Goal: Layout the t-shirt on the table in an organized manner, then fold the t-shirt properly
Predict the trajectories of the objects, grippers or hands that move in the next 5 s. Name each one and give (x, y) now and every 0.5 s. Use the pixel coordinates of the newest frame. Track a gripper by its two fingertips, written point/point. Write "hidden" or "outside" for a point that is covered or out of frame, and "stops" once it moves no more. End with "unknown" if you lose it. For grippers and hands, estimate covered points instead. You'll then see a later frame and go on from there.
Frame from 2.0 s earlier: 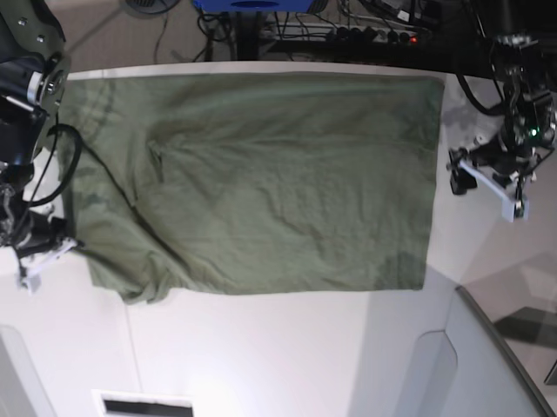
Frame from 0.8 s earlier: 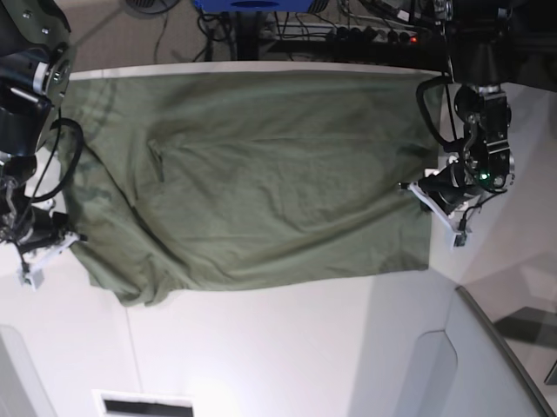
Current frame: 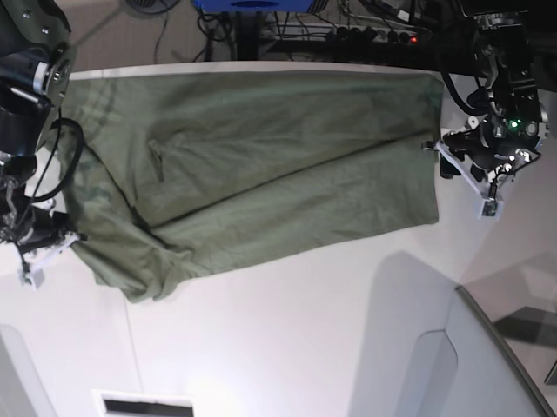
green t-shirt: (237, 171) (237, 171) (237, 171) (237, 171) (242, 181) (247, 191) (245, 188) (241, 183) (235, 171) (233, 159) (233, 157)
robot's left gripper: (469, 175)/(443, 173) (465, 209)/(426, 216) (452, 210)/(425, 216) (430, 221)/(429, 221) (449, 272)/(448, 272) (449, 302)/(448, 302) (448, 300)/(447, 300) (443, 267)/(442, 267) (444, 219)/(443, 219) (451, 212)/(450, 211) (445, 192)/(444, 192)
robot's right gripper: (74, 245)/(73, 244) (75, 244)/(74, 244) (74, 245)/(72, 244) (75, 241)/(73, 240) (83, 262)/(81, 262) (70, 306)/(68, 305) (70, 292)/(69, 292) (74, 264)/(72, 264) (69, 248)/(68, 248) (55, 229)/(53, 229) (56, 218)/(55, 218)

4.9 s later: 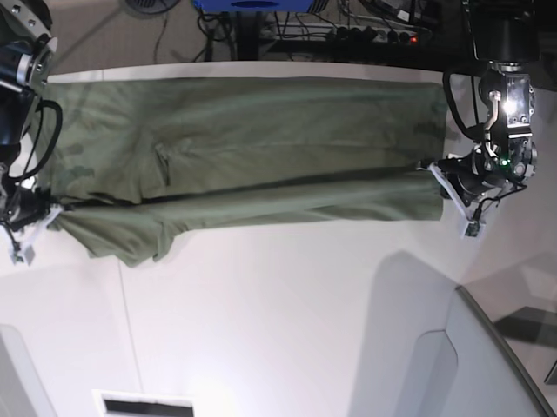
robot's left gripper: (447, 194)/(446, 193) (425, 186)/(424, 186) (429, 188)/(428, 188) (429, 188)/(428, 188) (429, 188)/(427, 188) (429, 188)/(427, 188) (429, 189)/(428, 189) (435, 187)/(433, 187) (433, 192)/(432, 191) (446, 198)/(445, 197) (437, 193)/(436, 193)
robot's right gripper: (56, 218)/(55, 218) (60, 242)/(34, 241) (101, 257)/(76, 256) (100, 259)/(85, 258) (102, 252)/(82, 251) (91, 250)/(91, 250) (82, 245)/(82, 245) (69, 179)/(68, 179) (100, 145)/(100, 145) (88, 142)/(88, 142) (73, 147)/(73, 147)

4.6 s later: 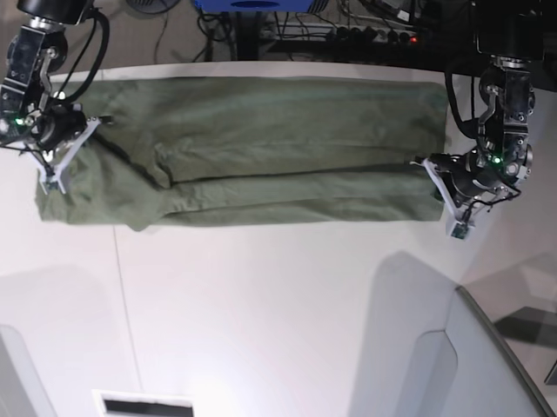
robot's left gripper: (440, 195)/(439, 195) (437, 190)/(436, 190) (441, 189)/(440, 189) (470, 204)/(426, 187) (502, 154)/(502, 154) (507, 146)/(507, 146) (504, 143)/(504, 143) (492, 143)/(491, 143) (491, 164)/(457, 167) (459, 148)/(432, 152) (427, 162)/(412, 166)
robot's right gripper: (86, 142)/(85, 142) (74, 146)/(74, 146) (84, 137)/(68, 139) (79, 159)/(50, 163) (117, 196)/(90, 201) (115, 202)/(112, 202) (111, 181)/(110, 182) (124, 156)/(122, 156) (112, 155)/(110, 156) (117, 144)/(115, 145) (117, 144)/(115, 145)

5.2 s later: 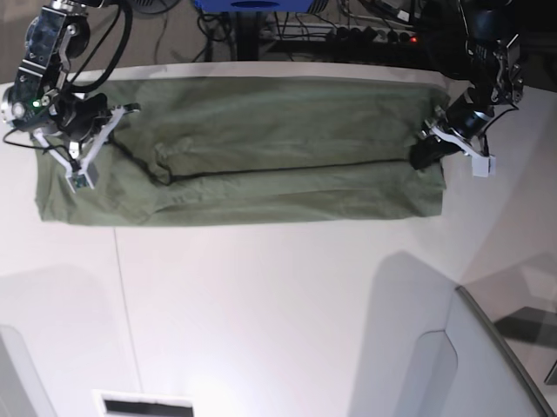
green t-shirt: (238, 150) (253, 154) (269, 158) (265, 159) (255, 159) (252, 159) stops
robot's left gripper: (422, 159)/(418, 160) (451, 166)/(449, 167) (471, 180)/(469, 180) (363, 176)/(360, 175) (324, 178)/(321, 177) (317, 193)/(314, 192) (298, 191)/(296, 190) (294, 189)/(291, 187) (298, 190)/(279, 179) (279, 183)/(261, 172) (258, 175)/(240, 164)

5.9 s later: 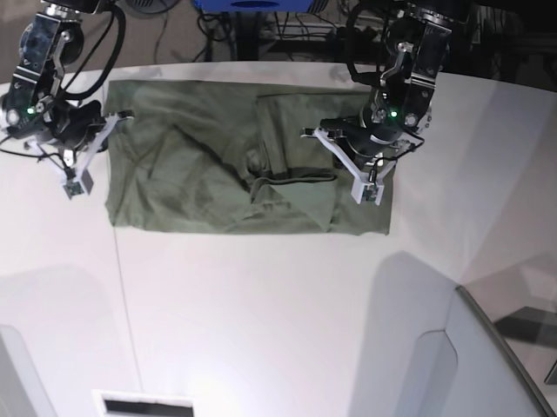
robot's left gripper: (341, 165)/(340, 165) (333, 183)/(333, 183) (289, 217)/(289, 217) (250, 265)/(250, 265) (324, 195)/(324, 195) (331, 156)/(330, 155) (355, 137)/(354, 136) (470, 164)/(470, 164) (466, 138)/(466, 138) (418, 174)/(418, 174) (387, 181)/(387, 181)
robot's right gripper: (111, 152)/(109, 152) (111, 152)/(109, 152) (111, 152)/(109, 152) (111, 151)/(110, 152) (128, 175)/(126, 175) (108, 168)/(88, 163) (99, 178)/(80, 166) (146, 165)/(125, 156) (175, 164)/(154, 156) (171, 167)/(156, 161) (164, 164)/(163, 164)

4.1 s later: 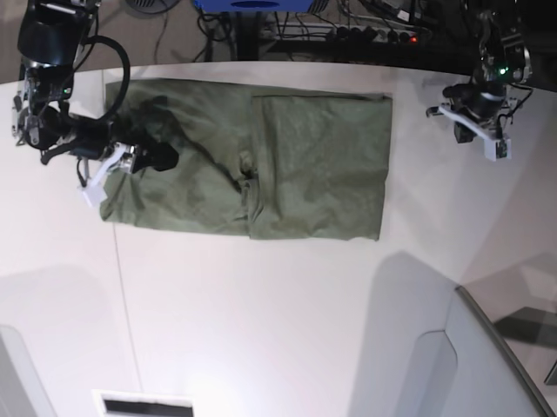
green t-shirt: (244, 160) (244, 161) (244, 162) (251, 169) (283, 171) (298, 171) (300, 171) (299, 171) (300, 171) (303, 171) (306, 171)
robot's left gripper: (460, 141)/(460, 141) (411, 179)/(411, 179) (371, 182)/(371, 182) (351, 191)/(351, 191) (352, 193)/(351, 193) (352, 191)/(352, 191) (354, 190)/(354, 190) (395, 188)/(395, 188) (390, 185)/(390, 185) (435, 159)/(435, 159) (480, 156)/(480, 156)
robot's right gripper: (176, 165)/(155, 157) (169, 165)/(157, 160) (161, 168)/(160, 167) (184, 191)/(182, 190) (275, 190)/(273, 190) (308, 183)/(305, 184) (313, 189)/(311, 189) (313, 195)/(311, 195) (335, 189)/(312, 188) (351, 194)/(325, 194) (391, 178)/(365, 180)

